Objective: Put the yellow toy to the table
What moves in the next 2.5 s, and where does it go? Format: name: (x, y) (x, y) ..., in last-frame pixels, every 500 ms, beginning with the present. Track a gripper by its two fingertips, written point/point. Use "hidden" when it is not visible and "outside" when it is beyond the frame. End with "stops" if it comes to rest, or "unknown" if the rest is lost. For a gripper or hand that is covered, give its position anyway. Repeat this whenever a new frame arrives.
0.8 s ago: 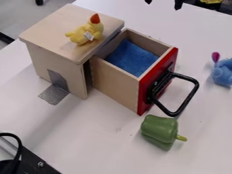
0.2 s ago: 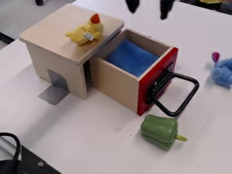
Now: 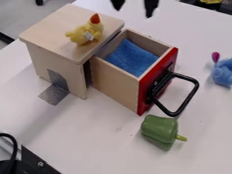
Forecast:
yellow plush duck: (86, 32) (86, 32) (86, 32) (87, 33) (76, 59) (66, 86)
black robot gripper: (118, 11)/(149, 18) (87, 18)/(113, 28) (70, 29)/(89, 38) (74, 44)/(84, 48) (64, 74)/(71, 78) (52, 101)/(58, 106)

